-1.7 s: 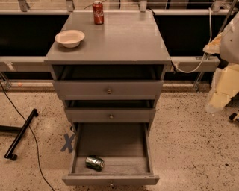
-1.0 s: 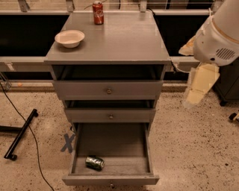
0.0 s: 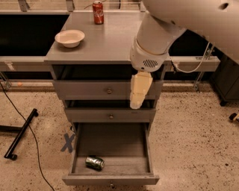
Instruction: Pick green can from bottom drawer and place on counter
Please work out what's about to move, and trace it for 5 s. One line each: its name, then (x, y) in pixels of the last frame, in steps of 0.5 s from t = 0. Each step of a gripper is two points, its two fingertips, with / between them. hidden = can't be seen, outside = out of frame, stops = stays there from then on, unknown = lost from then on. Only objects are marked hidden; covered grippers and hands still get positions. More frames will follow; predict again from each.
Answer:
robot gripper: (134, 107)/(131, 59) (124, 117)/(119, 74) (111, 127)/(108, 90) (103, 135)/(104, 100) (101, 139)/(106, 106) (99, 137)/(105, 104) (101, 139)/(107, 108) (103, 145)/(108, 116) (102, 151)/(106, 123) (101, 155)/(105, 128) (100, 159)/(106, 132)

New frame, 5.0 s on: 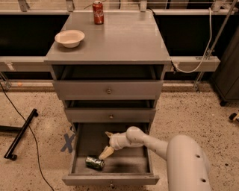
green can: (95, 163) (95, 163) (95, 163) (95, 163) (95, 163) (95, 158) (96, 153) (104, 142) (110, 135) (112, 134) (117, 129)
robot gripper: (100, 159)/(106, 132) (97, 162)/(103, 137) (94, 166)/(100, 141) (93, 168)/(98, 145) (93, 169)/(97, 151) (94, 164)/(98, 149) (95, 159)/(99, 147) (104, 149)/(107, 137) (109, 141)/(112, 129) (112, 141)/(114, 128) (117, 136)/(118, 122)

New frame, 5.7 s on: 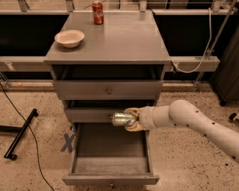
green can: (125, 119) (111, 94) (96, 68) (88, 50) (93, 48) (103, 45) (109, 40) (114, 33) (114, 32) (123, 37) (129, 35)
robot gripper: (126, 128)/(125, 110) (113, 104)/(112, 83) (101, 80)/(99, 56) (94, 63)/(92, 38) (98, 61)/(96, 37) (108, 55)/(105, 34) (113, 49)/(112, 30) (116, 42)/(117, 24) (115, 42)/(117, 23) (117, 50)/(120, 16) (123, 49)/(130, 10)

